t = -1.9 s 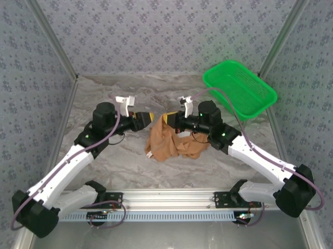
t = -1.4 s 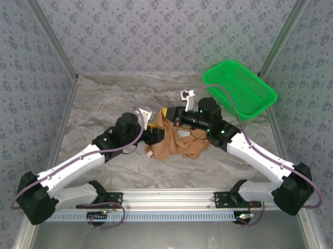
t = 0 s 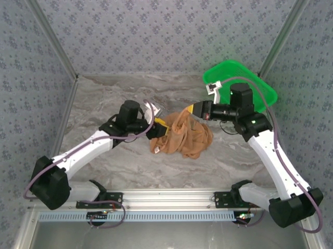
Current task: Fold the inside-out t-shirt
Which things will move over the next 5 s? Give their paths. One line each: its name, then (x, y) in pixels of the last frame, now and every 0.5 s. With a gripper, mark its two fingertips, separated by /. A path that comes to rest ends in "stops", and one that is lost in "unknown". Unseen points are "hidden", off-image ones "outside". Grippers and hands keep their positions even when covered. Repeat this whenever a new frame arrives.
robot's left gripper: (165, 124)/(169, 128) (170, 119)/(177, 126) (179, 128)/(180, 128) (173, 126)/(173, 126) (173, 125)/(173, 125) (166, 123)/(166, 123) (163, 121)/(163, 121) (164, 125)/(164, 125) (162, 133)/(162, 133) (161, 131)/(161, 131) (163, 130)/(163, 130)
robot's right gripper: (189, 109)/(189, 109) (179, 111)/(179, 111) (185, 110)/(185, 110) (187, 122)/(192, 121) (173, 128)/(177, 128) (182, 122)/(182, 122) (181, 124)/(181, 124) (182, 130)/(187, 127) (170, 124)/(175, 122) (167, 123)/(167, 123) (176, 123)/(180, 122)

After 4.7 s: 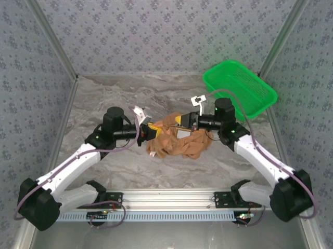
orange-brown t-shirt: (178, 136) (177, 137) (177, 137) (178, 136) (178, 137) (178, 137) (178, 137) (178, 137) (178, 137) (174, 141) (174, 143)
robot's left gripper: (161, 130)/(161, 130) (163, 130)/(163, 130) (163, 130)/(163, 130) (161, 138)/(163, 140) (162, 139)/(169, 144) (175, 139)/(180, 144) (183, 138)/(183, 138) (169, 110)/(169, 110) (164, 119)/(164, 119) (142, 150)/(146, 151) (143, 129)/(154, 130)
robot's right gripper: (176, 119)/(176, 119) (169, 132)/(174, 130) (173, 132)/(173, 132) (180, 132)/(180, 132) (180, 151)/(181, 151) (184, 152)/(184, 152) (186, 152)/(187, 152) (193, 130)/(193, 130) (186, 135)/(186, 135) (172, 157)/(174, 154) (191, 120)/(202, 120)

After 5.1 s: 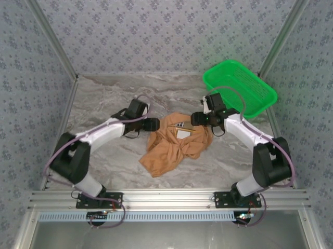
orange-brown t-shirt: (174, 143) (174, 143) (187, 139) (200, 135) (212, 131) (212, 132) (206, 133) (193, 132) (182, 132) stops
robot's left gripper: (146, 125)/(157, 125) (159, 124)/(164, 124) (152, 102)/(152, 102) (135, 98)/(135, 98) (168, 115)/(176, 117) (197, 110)/(204, 113) (194, 115)/(194, 115) (153, 111)/(153, 111) (153, 141)/(161, 146) (174, 140)/(181, 148) (176, 130)/(176, 130)
robot's right gripper: (193, 120)/(206, 120) (195, 126)/(198, 126) (199, 98)/(200, 98) (208, 109)/(208, 109) (210, 133)/(222, 135) (212, 124)/(224, 128) (212, 119)/(213, 119) (204, 110)/(204, 110) (191, 137)/(191, 137) (192, 138)/(193, 138) (197, 128)/(197, 127)

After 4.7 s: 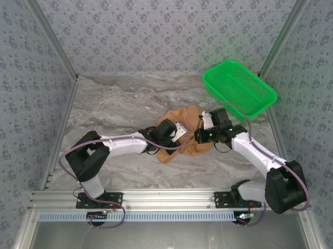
orange-brown t-shirt: (184, 132) (185, 131) (186, 132) (186, 133) (186, 134) (187, 134) (187, 134) (187, 134) (186, 135) (185, 137) (182, 141)
robot's left gripper: (178, 143)/(178, 143) (173, 130)/(174, 130) (168, 139)/(171, 141) (172, 143)/(179, 149) (177, 147)/(180, 150) (171, 135)/(171, 135) (170, 136)/(170, 136) (169, 136)/(169, 136) (167, 136)/(167, 136) (156, 122)/(156, 122) (151, 122)/(159, 126)
robot's right gripper: (195, 136)/(195, 136) (194, 126)/(195, 126) (190, 131)/(190, 131) (191, 129)/(192, 129) (192, 128)/(192, 128) (196, 128)/(197, 128) (190, 139)/(196, 139) (186, 144)/(199, 143) (189, 134)/(191, 133) (177, 127)/(177, 127) (175, 128)/(176, 127)

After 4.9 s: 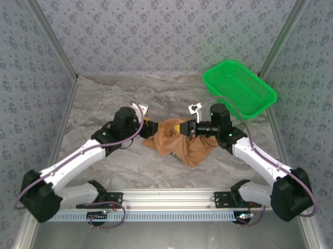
robot's left gripper: (149, 121)/(157, 124) (166, 133)/(170, 136) (171, 130)/(172, 132) (170, 128)/(170, 128) (168, 128)/(168, 128) (167, 128)/(167, 128) (165, 126)/(165, 126) (155, 122)/(161, 126) (162, 127)/(169, 133) (170, 122)/(170, 122) (166, 125)/(166, 125)
robot's right gripper: (175, 128)/(176, 128) (175, 127)/(176, 127) (176, 128)/(176, 128) (185, 120)/(185, 120) (186, 126)/(193, 123) (176, 134)/(179, 131) (174, 131)/(174, 131) (170, 125)/(170, 125) (167, 121)/(168, 121) (169, 116)/(169, 116) (174, 126)/(179, 122)

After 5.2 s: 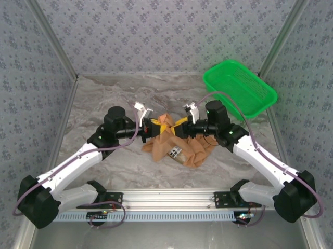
robot's left gripper: (166, 126)/(166, 126) (165, 127)/(165, 127) (157, 125)/(161, 128) (156, 125)/(162, 130) (160, 120)/(166, 125) (163, 120)/(163, 120) (159, 118)/(159, 118) (160, 120)/(160, 120) stops
robot's right gripper: (171, 129)/(176, 124) (172, 128)/(172, 128) (175, 130)/(175, 130) (174, 131)/(174, 131) (174, 132)/(174, 131) (179, 128)/(179, 128) (181, 127)/(181, 127) (177, 135)/(179, 133) (169, 135)/(172, 132) (167, 132)/(171, 128) (166, 127)/(170, 124)

